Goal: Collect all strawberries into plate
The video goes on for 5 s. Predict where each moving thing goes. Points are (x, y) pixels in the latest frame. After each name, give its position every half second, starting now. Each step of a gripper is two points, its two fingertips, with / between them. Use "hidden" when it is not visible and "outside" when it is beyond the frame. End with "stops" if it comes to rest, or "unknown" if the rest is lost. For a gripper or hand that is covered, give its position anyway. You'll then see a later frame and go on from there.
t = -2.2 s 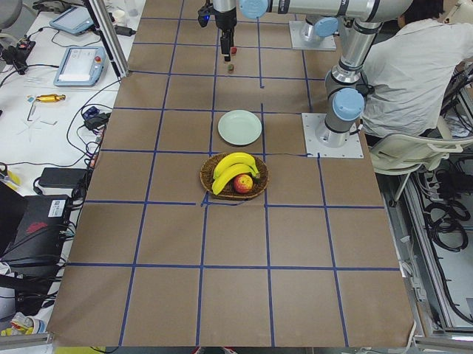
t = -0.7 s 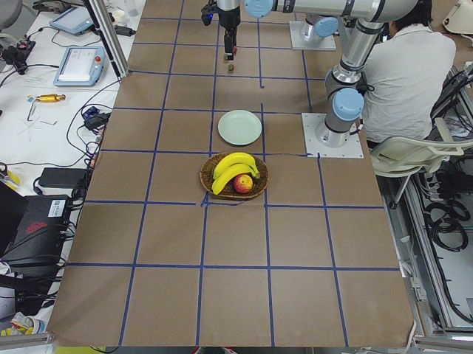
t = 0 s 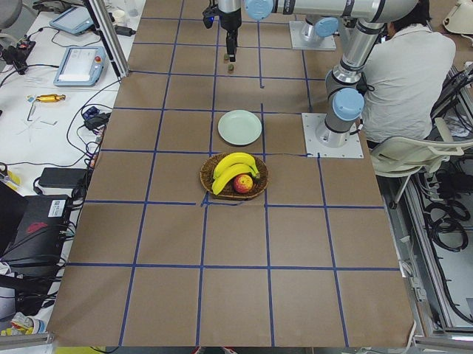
robot's right gripper: (226, 2)/outside (223, 7)/outside (217, 28)/(216, 18) (220, 42)/(218, 32) (224, 51)/(219, 42) (227, 56)/(222, 48) (229, 60)/(224, 52) (230, 61)/(225, 53) (232, 62)/(227, 55) stops

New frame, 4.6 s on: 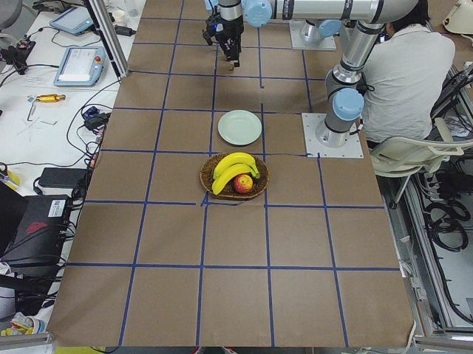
small red strawberry: hidden hidden hidden (220, 52) (225, 63) (230, 77) (230, 79) stops
robot's right gripper: (230, 62)/(227, 57) (228, 61)/(226, 57) (223, 55)/(221, 51) (220, 54)/(218, 51) (228, 66)/(226, 62) (232, 79)/(229, 75) (231, 85)/(229, 81) (231, 83)/(226, 73) (230, 67)/(224, 55) (237, 67)/(229, 57) (239, 69)/(231, 60)

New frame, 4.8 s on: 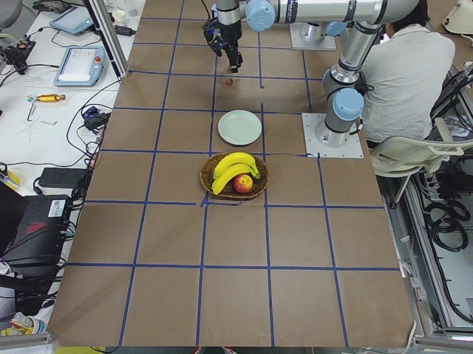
small red strawberry: (231, 67) (230, 67) (229, 67) (228, 66) (225, 59) (227, 67) (229, 77) (231, 84) (228, 90) (220, 96) (219, 97)
robot's right gripper: (239, 68)/(231, 59) (237, 71)/(229, 63) (235, 72)/(229, 65) (232, 69)/(229, 66) (226, 61)/(223, 57) (229, 68)/(227, 64) (230, 81)/(228, 77) (231, 87)/(229, 83) (233, 90)/(230, 84) (234, 79)/(228, 69) (229, 53)/(223, 42)

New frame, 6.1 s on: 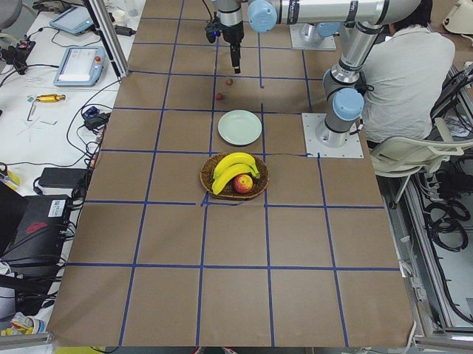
small red strawberry: hidden hidden hidden hidden (221, 46) (217, 53) (220, 67) (223, 81) (224, 86) (225, 89) (226, 90)
robot's right gripper: (239, 49)/(231, 41) (238, 55)/(230, 47) (235, 52)/(232, 49) (233, 50)/(230, 47) (221, 45)/(219, 41) (218, 55)/(216, 52) (219, 75)/(218, 72) (223, 85)/(222, 82) (227, 87)/(225, 84) (229, 89)/(226, 82) (229, 80)/(223, 69)

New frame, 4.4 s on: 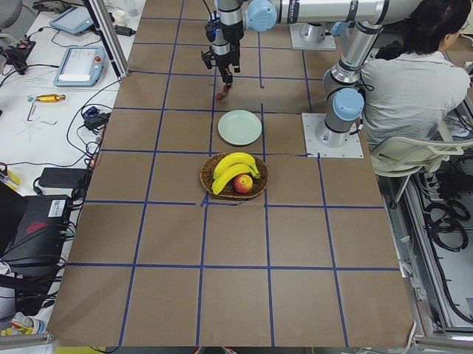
robot's left gripper: (238, 73)/(238, 60) (238, 73)/(238, 60) (238, 73)/(238, 60) (235, 71)/(234, 58) (228, 71)/(227, 58) (222, 76)/(221, 63) (219, 84)/(219, 70) (219, 89)/(217, 75) (220, 98)/(218, 83) (221, 100)/(219, 86) (220, 104)/(218, 91)
robot's right gripper: (229, 88)/(226, 83) (230, 82)/(223, 72) (223, 52)/(219, 41) (220, 22)/(219, 11) (223, 4)/outside outside outside (234, 1)/outside (235, 2)/outside stops

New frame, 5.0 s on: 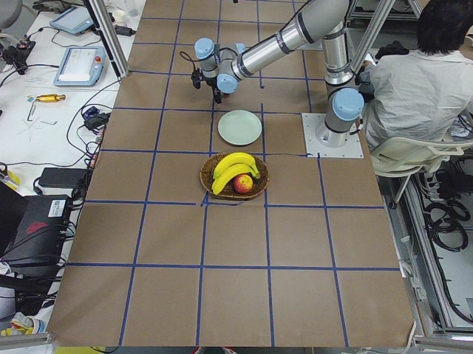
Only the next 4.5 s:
small red strawberry: (219, 97) (218, 97) (217, 98) (218, 102) (219, 108) (226, 117) (234, 127) (242, 137) stops
robot's left gripper: (220, 103)/(218, 91) (219, 105)/(218, 95) (219, 102)/(218, 97) (213, 97)/(213, 92) (218, 110)/(219, 106) (230, 130)/(232, 126) (236, 135)/(240, 126) (228, 121)/(232, 108) (224, 102)/(222, 88) (228, 99)/(222, 86)

